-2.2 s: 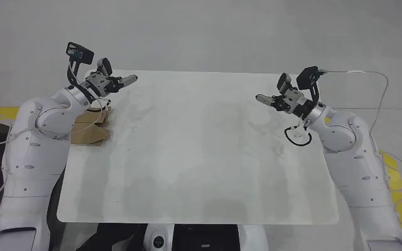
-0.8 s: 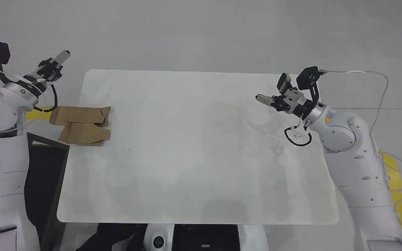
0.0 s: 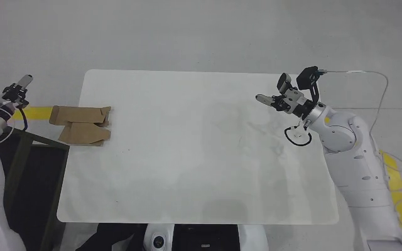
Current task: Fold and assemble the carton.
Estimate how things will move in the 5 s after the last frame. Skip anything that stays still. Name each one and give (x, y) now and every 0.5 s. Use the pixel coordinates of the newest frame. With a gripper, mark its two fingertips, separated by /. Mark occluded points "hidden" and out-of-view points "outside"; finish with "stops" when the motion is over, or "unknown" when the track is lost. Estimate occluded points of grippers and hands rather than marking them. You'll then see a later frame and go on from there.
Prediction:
brown cardboard carton: (83, 124) (83, 124) (83, 124) (82, 123) (79, 113) (78, 90) (106, 72) (150, 82) (178, 108) (184, 130) (183, 143)
robot's left gripper: (19, 99)/(28, 76) (32, 126)/(37, 102) (49, 136)/(50, 112) (58, 128)/(56, 112) (51, 108)/(51, 108) (47, 80)/(47, 80) (75, 52)/(75, 52) (129, 58)/(129, 58) (167, 75)/(167, 75) (177, 95)/(177, 95) (178, 104)/(177, 104)
robot's right gripper: (256, 98)/(277, 78) (256, 98)/(277, 78) (256, 98)/(277, 78) (256, 98)/(277, 78) (256, 98)/(276, 78) (256, 98)/(277, 78) (256, 98)/(277, 78) (256, 98)/(277, 78) (256, 98)/(277, 78) (244, 107)/(252, 91) (223, 122)/(216, 112)

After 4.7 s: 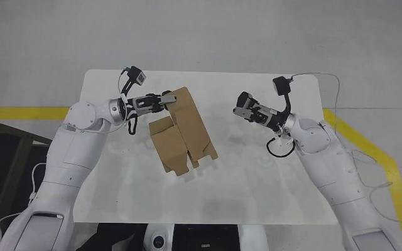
brown cardboard carton: (183, 134) (183, 149) (184, 153) (183, 154) (188, 144) (196, 132) (197, 122) (197, 117) (195, 116) (192, 115) (191, 116)
robot's left gripper: (176, 98)/(176, 98) (181, 110)/(181, 110) (185, 117)/(185, 117) (184, 117)/(184, 117) (178, 105)/(172, 98) (167, 112)/(161, 106) (170, 128)/(168, 130) (176, 141)/(176, 146) (181, 145)/(182, 147) (181, 146)/(181, 146) (171, 141)/(171, 141)
robot's right gripper: (235, 112)/(236, 98) (220, 128)/(209, 120) (206, 143)/(197, 135) (193, 149)/(192, 147) (194, 147)/(194, 147) (207, 129)/(206, 129) (209, 118)/(209, 118) (208, 115)/(208, 115) (207, 114)/(207, 114) (208, 113)/(208, 113) (219, 121)/(216, 116)

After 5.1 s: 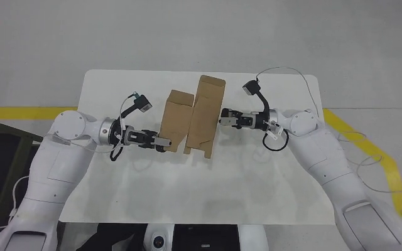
brown cardboard carton: (192, 118) (197, 134) (193, 134) (195, 137) (201, 144) (204, 148) (206, 147) (211, 133) (214, 114) (212, 107) (212, 106)
robot's left gripper: (171, 143)/(171, 143) (169, 156)/(169, 156) (169, 156)/(169, 156) (172, 159)/(172, 159) (176, 162)/(176, 162) (178, 162)/(178, 162) (179, 161)/(179, 161) (170, 141)/(173, 141) (169, 123)/(170, 120) (177, 118)/(180, 114) (179, 115)/(179, 108)
robot's right gripper: (221, 122)/(219, 116) (229, 120)/(228, 112) (229, 120)/(228, 112) (228, 121)/(227, 113) (235, 125)/(234, 118) (233, 131)/(230, 122) (227, 133)/(227, 133) (235, 122)/(235, 122) (239, 105)/(239, 105) (236, 102)/(236, 102) (235, 100)/(235, 100)

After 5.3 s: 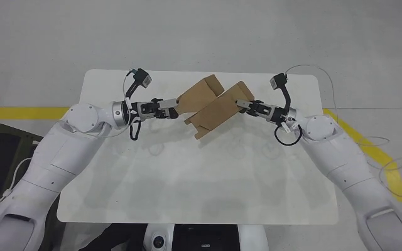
brown cardboard carton: (212, 105) (211, 105) (212, 105) (212, 105) (212, 105) (212, 106) (207, 109) (203, 120) (207, 135) (207, 143) (204, 145)
robot's left gripper: (178, 109)/(176, 101) (182, 108)/(180, 98) (187, 109)/(187, 103) (190, 110)/(190, 110) (188, 111)/(189, 107) (187, 108)/(187, 105) (188, 105)/(188, 105) (184, 111)/(184, 111) (196, 132)/(196, 132) (194, 138)/(194, 138) (190, 139)/(190, 139)
robot's right gripper: (236, 101)/(236, 102) (235, 102)/(235, 102) (234, 102)/(234, 102) (236, 102)/(236, 102) (236, 102)/(236, 102) (236, 102)/(236, 102) (234, 104)/(234, 104) (257, 106)/(254, 106) (257, 111)/(234, 114) (251, 127)/(226, 130) (242, 138)/(219, 140)

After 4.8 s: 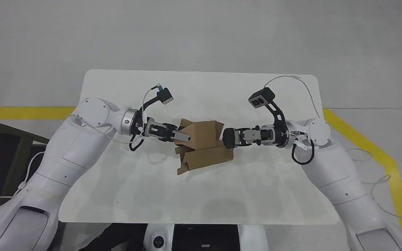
brown cardboard carton: (203, 145) (205, 146) (205, 147) (204, 148) (203, 148) (204, 148) (208, 145) (209, 147) (207, 148) (208, 147) (211, 144)
robot's left gripper: (190, 138)/(190, 138) (191, 139)/(191, 139) (193, 140)/(193, 140) (190, 142)/(190, 142) (190, 141)/(190, 141) (191, 142)/(191, 142) (190, 144)/(190, 144) (191, 145)/(191, 145) (191, 145)/(191, 145) (192, 145)/(191, 145) (188, 135)/(169, 127)
robot's right gripper: (246, 135)/(222, 139) (238, 138)/(217, 141) (237, 133)/(215, 136) (251, 121)/(222, 127) (238, 133)/(215, 139) (228, 134)/(210, 138) (231, 131)/(215, 136) (215, 139)/(206, 142) (207, 144)/(205, 144) (205, 144)/(205, 144) (207, 140)/(207, 140)

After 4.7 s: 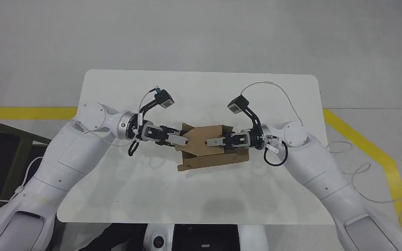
brown cardboard carton: (209, 146) (213, 142) (212, 139) (209, 140) (207, 139) (214, 137) (207, 150) (208, 150) (212, 145) (209, 149) (201, 157)
robot's left gripper: (190, 142)/(185, 141) (187, 135)/(168, 127) (193, 141)/(174, 134) (199, 141)/(183, 135) (201, 140)/(185, 134) (190, 134)/(174, 126) (184, 133)/(169, 125) (186, 131)/(169, 123) (181, 135)/(168, 128) (183, 133)/(169, 126) (186, 133)/(171, 125)
robot's right gripper: (205, 143)/(205, 143) (208, 139)/(208, 139) (207, 136)/(207, 136) (204, 137)/(204, 137) (202, 137)/(202, 137) (207, 134)/(207, 134) (201, 147)/(201, 147) (198, 152)/(198, 152) (210, 137)/(210, 137) (200, 149)/(200, 149) (193, 157)/(193, 157)

